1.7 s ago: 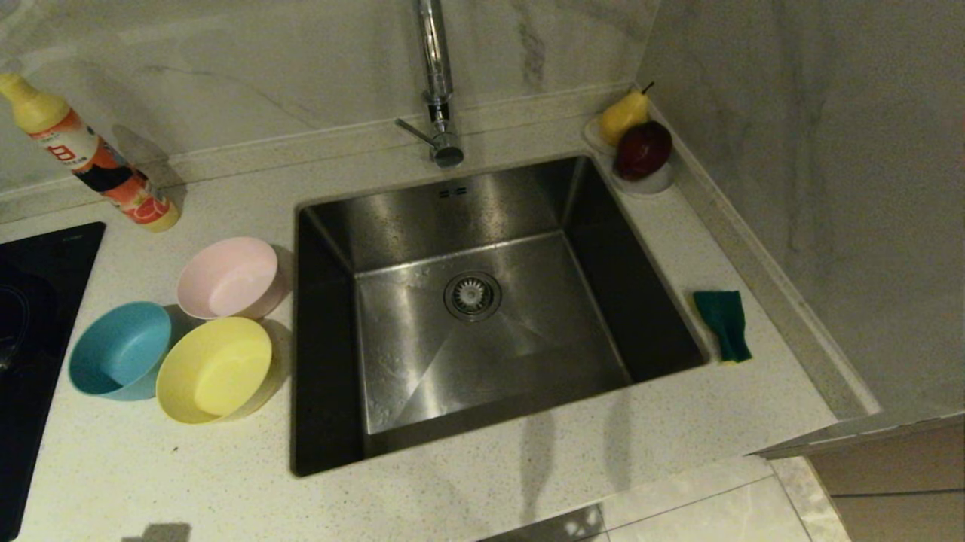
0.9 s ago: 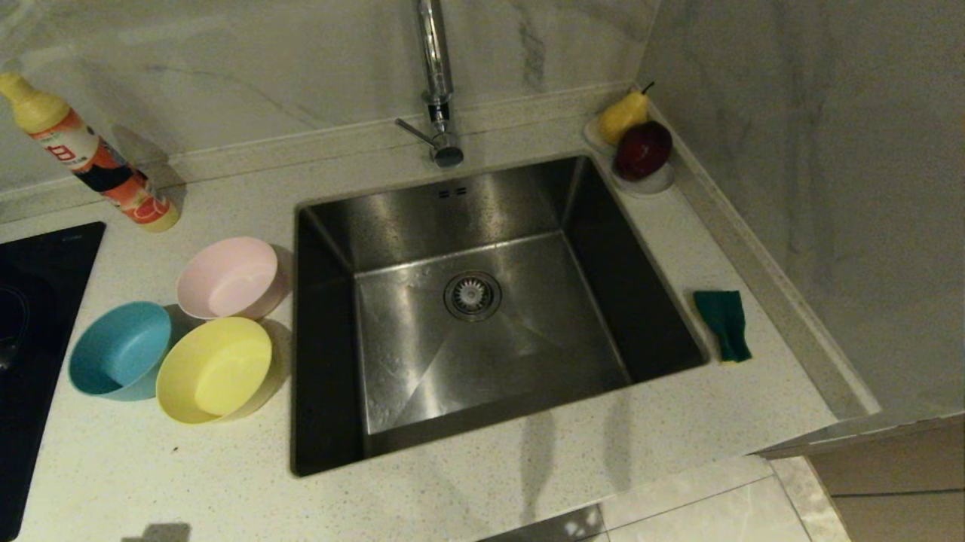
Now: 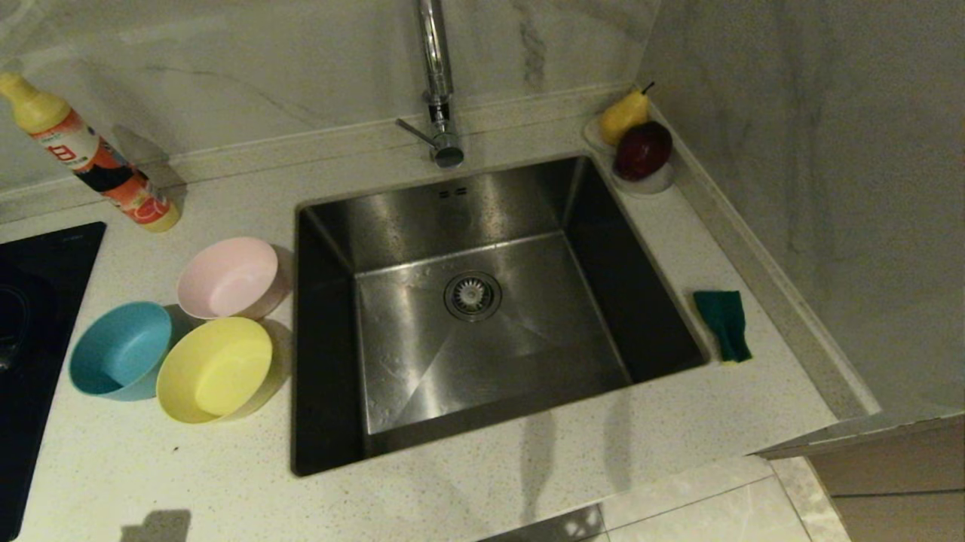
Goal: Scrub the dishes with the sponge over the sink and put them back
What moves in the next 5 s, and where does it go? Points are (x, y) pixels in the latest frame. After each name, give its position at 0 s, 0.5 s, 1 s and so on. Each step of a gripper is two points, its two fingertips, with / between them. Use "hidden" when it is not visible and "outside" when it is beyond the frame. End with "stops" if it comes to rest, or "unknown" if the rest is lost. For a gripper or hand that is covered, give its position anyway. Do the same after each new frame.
robot's left gripper: outside outside outside (84, 198)/(91, 196) (83, 195)/(142, 169) (56, 201)/(132, 165) (50, 206)/(129, 168) (69, 204)/(145, 168) (86, 196)/(160, 164) (99, 187)/(171, 158) (105, 186)/(176, 158)

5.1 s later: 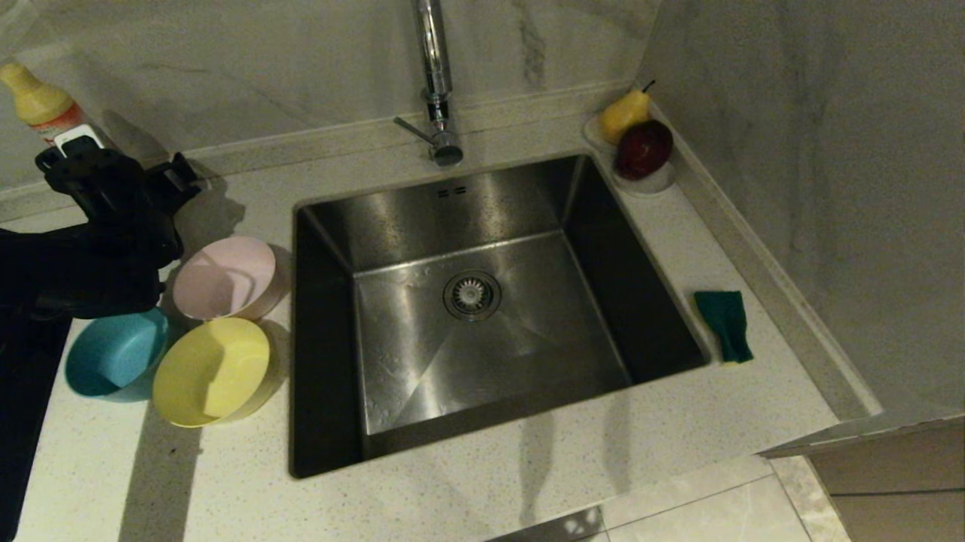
yellow and orange dish soap bottle: (95, 152) (96, 152) (103, 149) (97, 132) (61, 92) (17, 52) (18, 28) (14, 28) (4, 37) (129, 26) (278, 21)
robot's left gripper: (105, 186)/(176, 158) (103, 183)/(175, 156) (115, 178)/(166, 159) (115, 168)/(150, 155) (64, 125)/(104, 110) outside/(44, 67) (2, 30)/(65, 16) outside/(57, 13) outside/(40, 9) outside/(187, 22) outside/(343, 47)

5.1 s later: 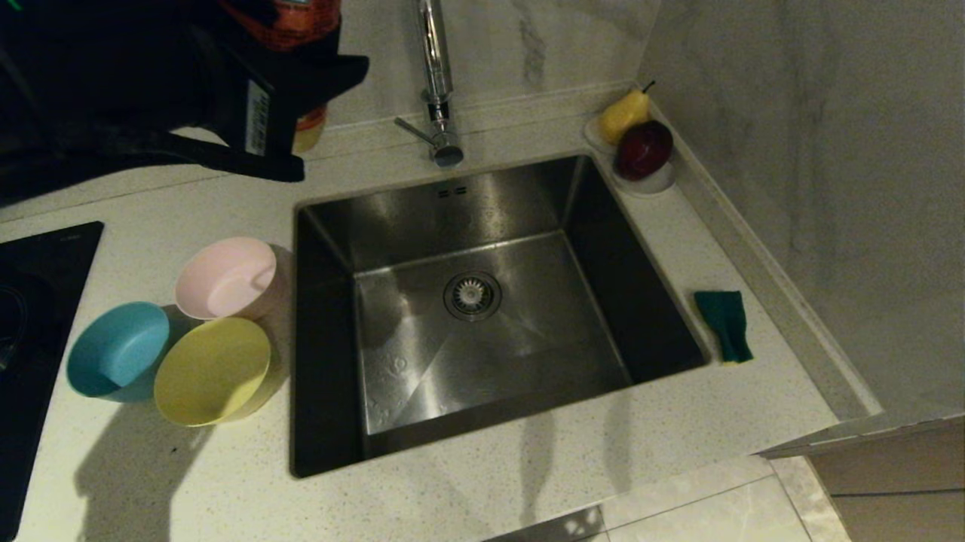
yellow and orange dish soap bottle: (299, 23) (444, 58) (604, 140) (657, 234) (665, 282) (657, 321) (656, 334) (660, 333) (662, 335) (658, 339) (654, 342)
robot's left gripper: outside/(357, 56) (412, 78)/(461, 139) (499, 187)/(533, 244) (554, 241)/(580, 292) (575, 271)/(593, 317) (587, 306)/(598, 347) (584, 307)/(592, 346) (595, 302)/(599, 340) (604, 295)/(602, 333) (597, 299)/(594, 336) (596, 298)/(592, 336)

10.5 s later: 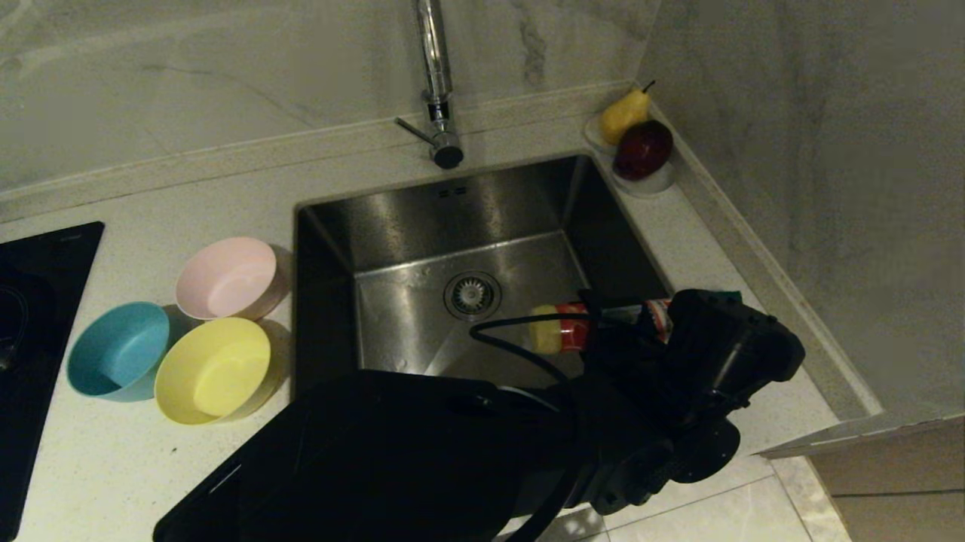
yellow and orange dish soap bottle: (641, 328) (640, 329) (642, 317) (653, 275) (678, 208) hidden hidden hidden hidden hidden (4, 15)
robot's left gripper: (584, 293)/(581, 328) (584, 292)/(581, 327) (586, 293)/(584, 328) (588, 262)/(597, 294) (602, 206)/(623, 238) (553, 26)/(604, 65) outside outside outside outside outside

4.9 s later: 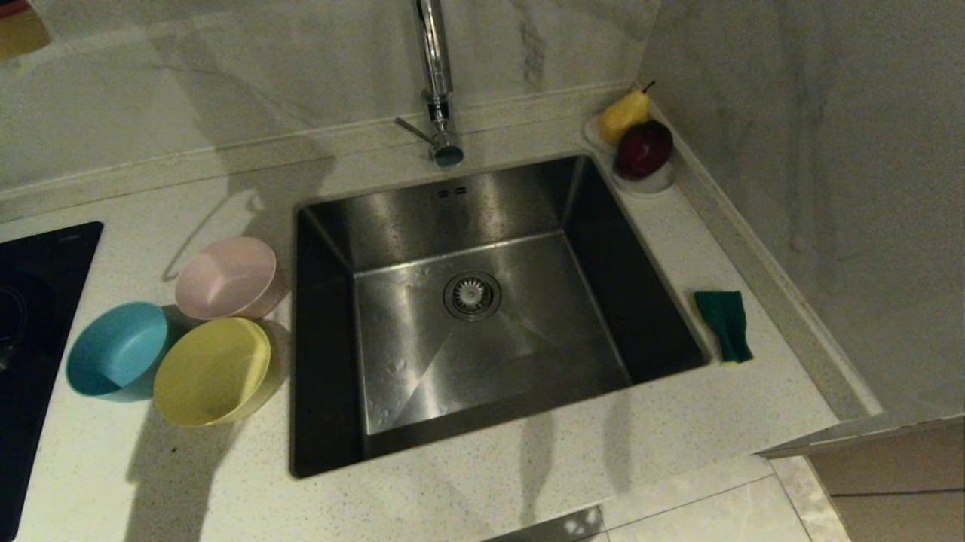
yellow and orange dish soap bottle: (3, 4) (5, 42) (13, 79) (47, 107) (71, 130) (80, 144) (74, 152) (69, 161) stops
robot's left gripper: outside outside outside/(44, 96) (44, 147)/(85, 131) (71, 173)/(108, 158) (78, 181)/(114, 166) (71, 185)/(114, 165) (51, 181)/(114, 151) outside/(45, 67) outside outside

